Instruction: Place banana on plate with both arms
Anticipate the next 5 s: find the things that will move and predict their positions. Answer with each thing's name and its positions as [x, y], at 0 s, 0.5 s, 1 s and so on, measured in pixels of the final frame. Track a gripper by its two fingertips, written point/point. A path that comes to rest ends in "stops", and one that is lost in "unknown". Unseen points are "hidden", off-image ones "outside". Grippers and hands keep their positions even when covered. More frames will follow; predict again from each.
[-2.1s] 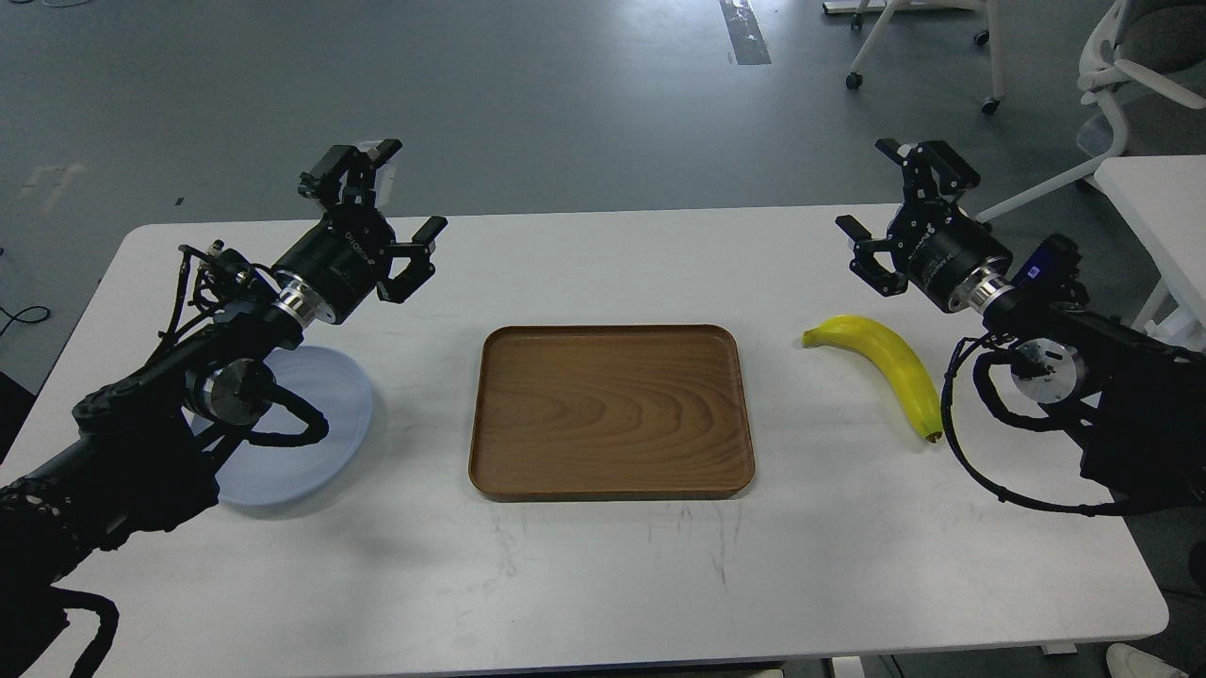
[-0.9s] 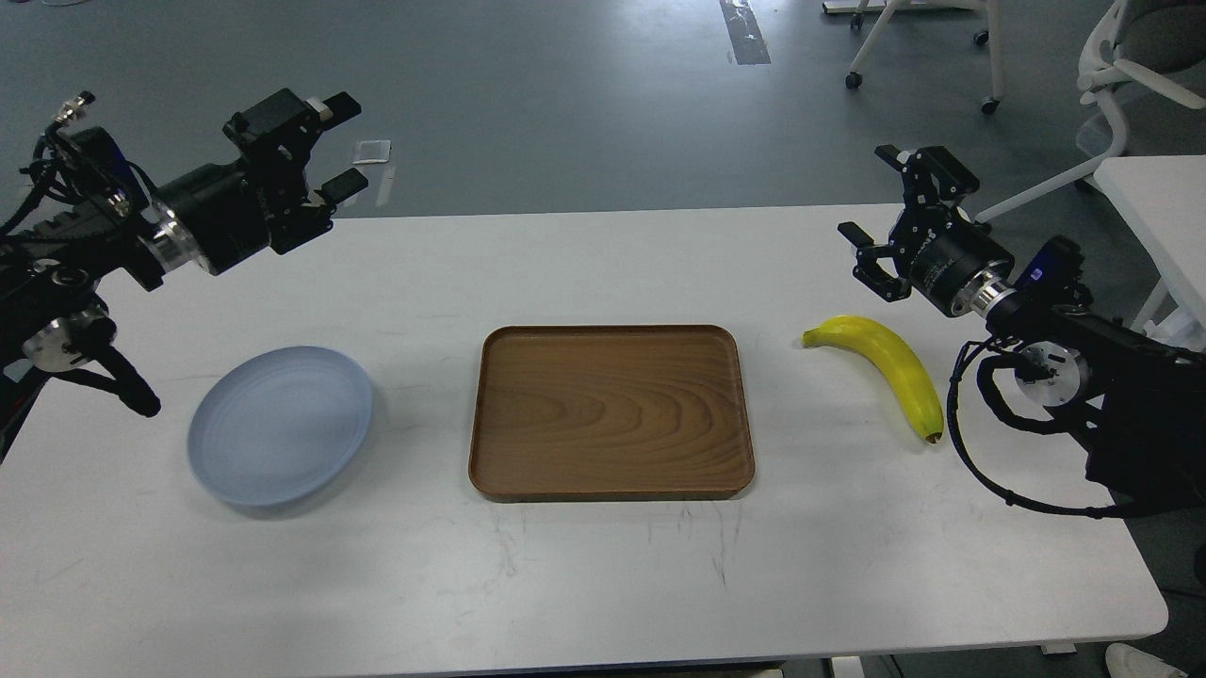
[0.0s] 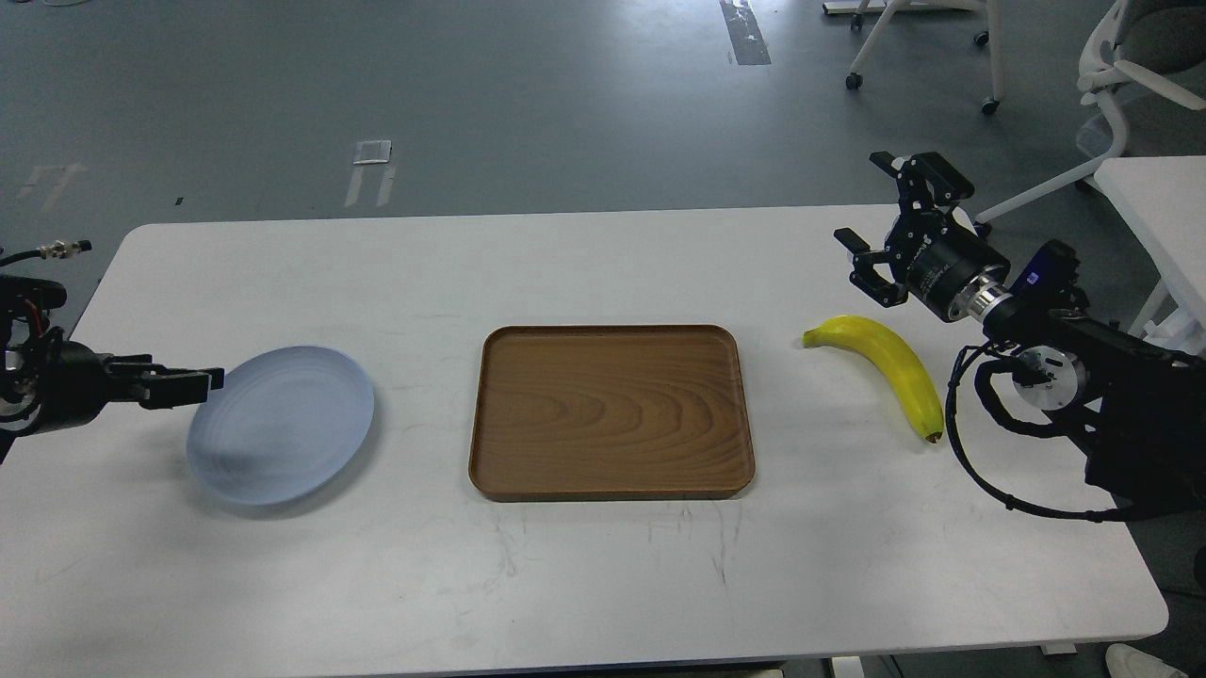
light blue plate: [283, 426] [283, 426] [283, 426] [309, 404] [344, 375] [534, 360] [604, 402] [615, 407] stops
robot's left gripper: [226, 373]/[160, 362] [213, 413]/[149, 413] [225, 425]/[187, 426] [211, 419]/[211, 419] [281, 339]/[281, 339] [482, 309]/[482, 309] [549, 350]/[549, 350] [567, 357]/[567, 357] [577, 361]/[541, 353] [609, 284]/[556, 291] [480, 56]/[487, 134]
robot's right gripper: [882, 153]/[845, 223] [880, 155]/[844, 225] [880, 158]/[844, 228] [880, 158]/[844, 228] [881, 155]/[845, 226] [896, 152]/[859, 223] [916, 150]/[878, 221] [919, 157]/[882, 227] [913, 165]/[877, 235] [919, 166]/[884, 236] [922, 214]/[954, 260]

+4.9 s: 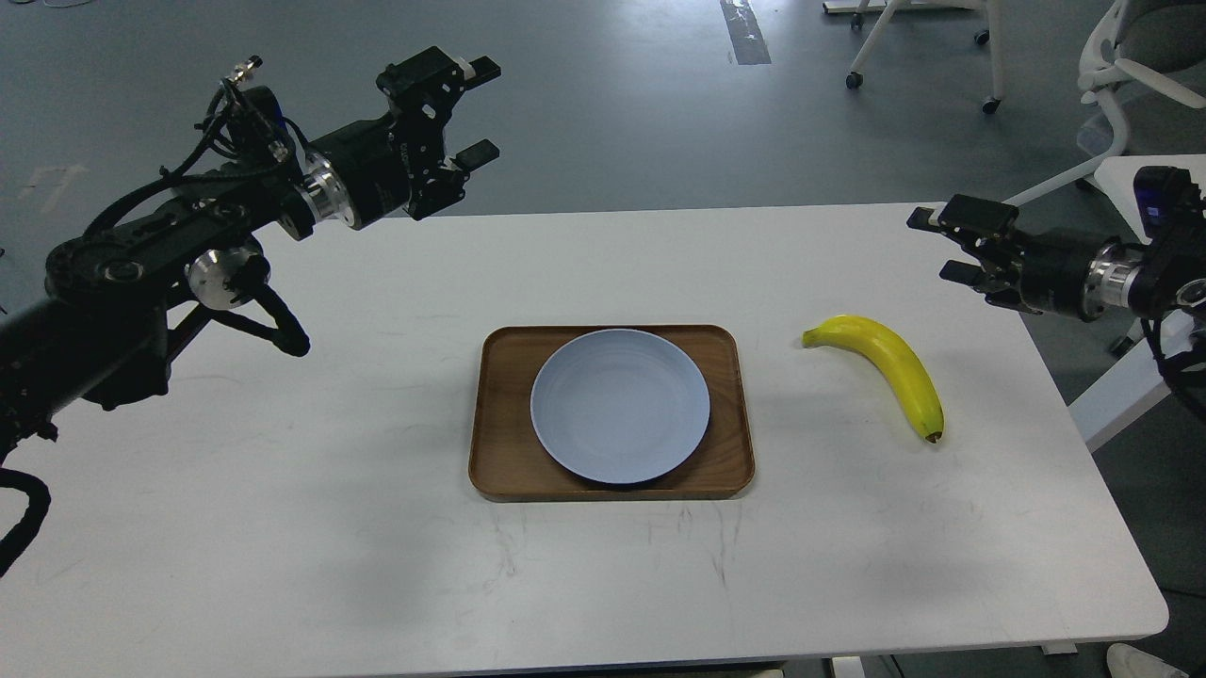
yellow banana: [887, 365] [887, 365] [887, 365] [887, 366] [868, 365] [775, 350] [691, 351] [653, 374] [630, 378] [626, 390] [626, 392]
robot's left gripper: [490, 61]/[494, 138] [448, 8]/[470, 94] [450, 21]/[472, 105] [445, 12]/[469, 98] [443, 22]/[467, 107] [441, 16]/[466, 101] [440, 13]/[466, 98] [441, 15]/[466, 100] [440, 12]/[465, 98] [439, 11]/[465, 96] outside/[454, 85]
robot's right gripper: [917, 213]/[944, 264] [920, 330]/[982, 331] [883, 349]/[944, 340] [871, 367]/[902, 361] [892, 355]/[892, 355] [806, 287]/[806, 287] [691, 358]/[692, 357] [654, 381]/[657, 380] [626, 388]/[649, 376] [619, 395]/[667, 371] [689, 167]/[728, 205]

